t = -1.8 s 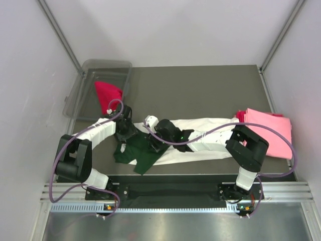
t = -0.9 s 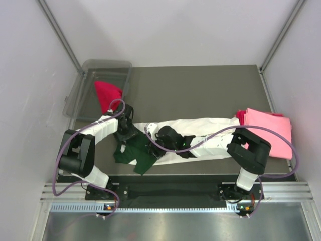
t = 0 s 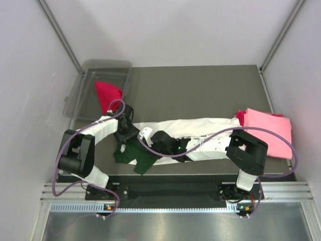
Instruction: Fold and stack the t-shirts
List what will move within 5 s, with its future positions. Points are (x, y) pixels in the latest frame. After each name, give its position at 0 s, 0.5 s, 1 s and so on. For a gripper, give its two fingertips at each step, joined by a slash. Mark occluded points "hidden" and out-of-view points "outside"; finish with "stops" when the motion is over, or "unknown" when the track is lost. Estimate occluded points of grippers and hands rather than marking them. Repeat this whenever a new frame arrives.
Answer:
white and green t-shirt: (177, 142) (177, 143) (177, 144) (177, 144) (177, 144) (177, 144) (177, 144) (177, 144) (179, 143) (183, 139) (186, 131)
robot's left gripper: (125, 143)/(134, 138) (125, 143)/(134, 138) (125, 143)/(134, 138) (123, 142)/(133, 137) (120, 138)/(131, 133) (124, 154)/(136, 148) (134, 158)/(145, 151) (133, 158)/(141, 149) (138, 151)/(147, 143) (151, 130)/(161, 126) (164, 100)/(170, 97)
robot's right gripper: (151, 150)/(151, 150) (159, 154)/(159, 154) (175, 162)/(178, 158) (172, 158)/(176, 154) (174, 169)/(176, 167) (179, 166)/(183, 164) (195, 154)/(200, 153) (203, 150)/(207, 150) (204, 151)/(207, 152) (201, 153)/(204, 153) (161, 150)/(165, 149)

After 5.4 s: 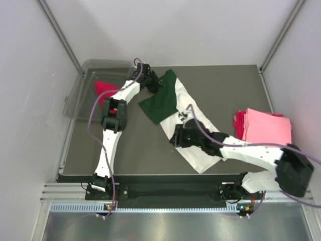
white and green t-shirt: (184, 123) (184, 123) (184, 123) (179, 123) (178, 126) (178, 126) (178, 126) (178, 126) (177, 126) (173, 121) (173, 120)
robot's left gripper: (160, 88)/(164, 85) (154, 83)/(157, 80) (153, 82)/(157, 76) (147, 71)/(156, 63) (139, 84)/(150, 77) (141, 93)/(151, 87) (147, 89)/(153, 85) (151, 85)/(152, 84) (153, 80)/(153, 80) (147, 74)/(147, 74) (148, 72)/(148, 72)
robot's right gripper: (170, 141)/(176, 140) (204, 139)/(212, 141) (206, 148)/(214, 149) (186, 160)/(195, 160) (179, 145)/(190, 145) (197, 114)/(204, 116) (196, 119)/(202, 121) (197, 124)/(204, 126) (199, 138)/(206, 140) (200, 141)/(207, 143) (198, 146)/(204, 147)

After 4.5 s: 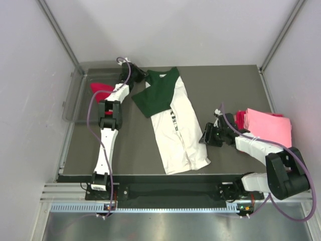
robot's left gripper: (147, 73)/(147, 73) (148, 72)/(148, 72) (151, 73)/(151, 73) (148, 75)/(151, 73) (135, 74)/(145, 66) (134, 84)/(146, 77) (135, 127)/(148, 122) (132, 131)/(145, 128) (132, 134)/(145, 130) (132, 134)/(145, 130) (137, 142)/(150, 139)
robot's right gripper: (200, 142)/(207, 143) (197, 147)/(204, 148) (192, 164)/(194, 164) (189, 164)/(198, 164) (197, 139)/(207, 141) (188, 99)/(201, 102) (193, 85)/(204, 91) (190, 86)/(196, 91) (183, 88)/(187, 91) (186, 90)/(186, 90) (197, 86)/(197, 87)

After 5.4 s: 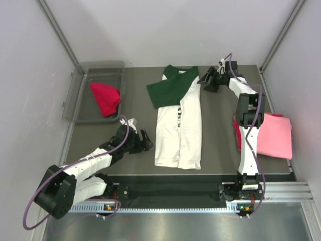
robot's left gripper: (142, 148)/(154, 145) (141, 146)/(154, 143) (144, 119)/(154, 115) (146, 96)/(154, 92) (143, 89)/(149, 87) (148, 87)/(148, 87) (147, 87)/(147, 87) (154, 85)/(154, 85) (161, 81)/(161, 81) (168, 81)/(168, 81) (170, 86)/(174, 85)
robot's right gripper: (197, 83)/(203, 89) (201, 104)/(210, 110) (199, 120)/(209, 123) (199, 122)/(210, 125) stops

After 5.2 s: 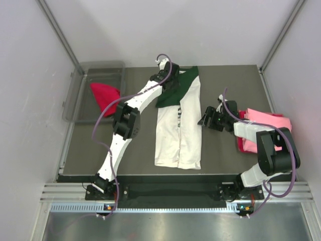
robot's left gripper: (172, 86)/(177, 84) (158, 90)/(168, 89) (157, 88)/(165, 91) (159, 95)/(166, 99) (158, 96)/(165, 99) (159, 102)/(160, 103) (157, 104)/(162, 106) (146, 104)/(161, 107) (147, 134)/(160, 134) (150, 157)/(160, 156) (153, 158)/(160, 157)
robot's right gripper: (199, 123)/(208, 126) (199, 124)/(208, 127) (199, 124)/(209, 127) (199, 124)/(209, 127) (199, 124)/(209, 127) (199, 124)/(209, 127) (199, 124)/(209, 127) (199, 124)/(209, 127) (197, 147)/(205, 149) (198, 167)/(203, 168) (199, 166)/(199, 166)

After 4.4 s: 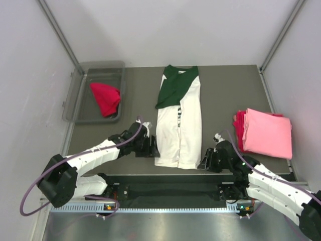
white and green t-shirt: (179, 117) (179, 117) (179, 117) (179, 117) (179, 117) (179, 118) (180, 118) (181, 108) (181, 102) (181, 99) (181, 98)
robot's left gripper: (149, 156)/(160, 156) (153, 158)/(161, 157) (150, 157)/(159, 156) (153, 159)/(160, 158) (156, 163)/(159, 163) (159, 164)/(159, 164) (162, 162)/(162, 162) (164, 131)/(164, 131) (165, 106)/(165, 106) (163, 96)/(163, 96) (157, 96)/(165, 90)
robot's right gripper: (198, 167)/(203, 168) (199, 166)/(199, 166) (196, 167)/(205, 169) (198, 165)/(204, 167) (197, 164)/(201, 165) (199, 167)/(199, 167) (202, 161)/(202, 162) (208, 133)/(208, 133) (200, 106)/(201, 106) (199, 100)/(200, 100) (196, 91)/(208, 97)

